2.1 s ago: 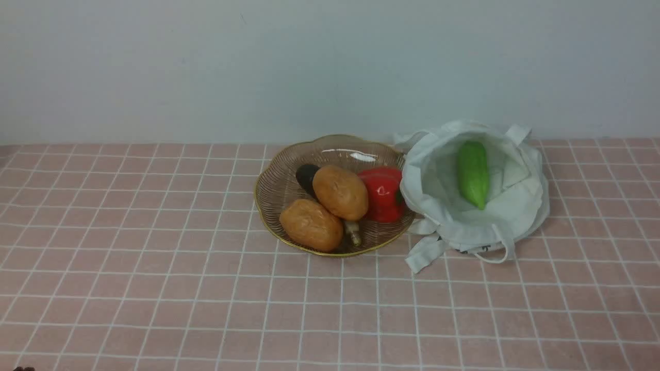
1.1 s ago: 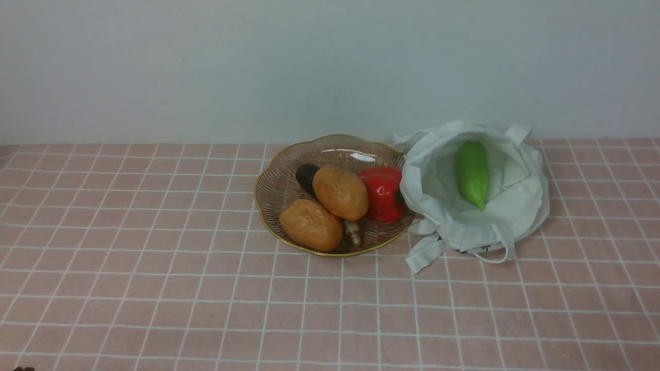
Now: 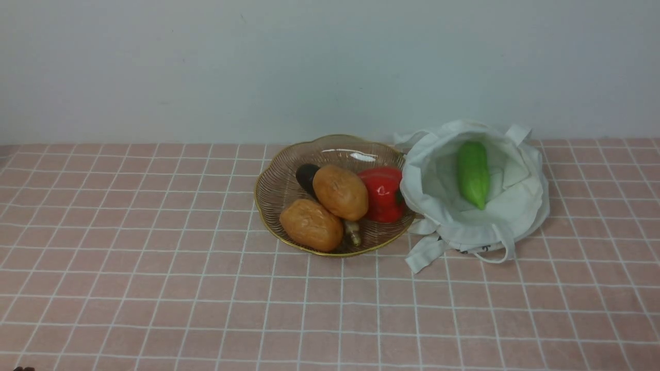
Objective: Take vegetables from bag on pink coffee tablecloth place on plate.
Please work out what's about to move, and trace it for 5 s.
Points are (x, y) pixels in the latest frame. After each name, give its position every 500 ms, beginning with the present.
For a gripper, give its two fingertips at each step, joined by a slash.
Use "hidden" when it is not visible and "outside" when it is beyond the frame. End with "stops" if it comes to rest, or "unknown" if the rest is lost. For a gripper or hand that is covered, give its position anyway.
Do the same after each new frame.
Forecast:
green gourd: (473, 174) (473, 174) (473, 174) (473, 174) (473, 174) (473, 174) (473, 174) (473, 173) (484, 178) (469, 151) (430, 142)
robot's right gripper: outside outside outside outside (650, 188)/(650, 188) (503, 180)/(528, 176) (450, 186)/(487, 176) (454, 184)/(491, 184) (467, 188)/(491, 188) (502, 177)/(532, 176) (373, 229)/(398, 218)

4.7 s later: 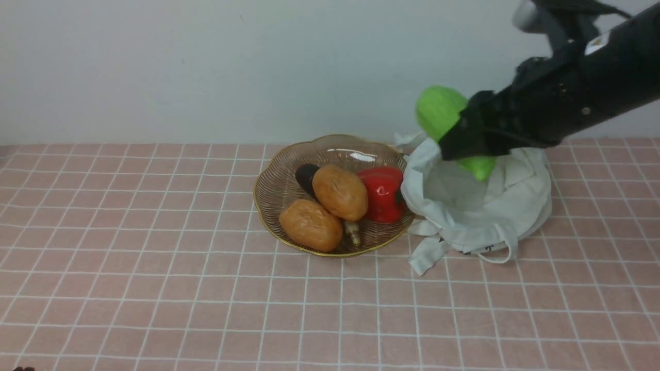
green gourd: (454, 131) (414, 150) (374, 169) (356, 187) (352, 205) stops
brown potato: (340, 192) (336, 178) (331, 165) stops
robot's right gripper: (446, 150)/(475, 146) (373, 265)/(398, 256) (352, 203)/(376, 195) (350, 196)/(374, 189) (343, 202)/(382, 187) (399, 59)/(424, 45) outside outside (634, 293)/(634, 293) (630, 330)/(630, 330) outside

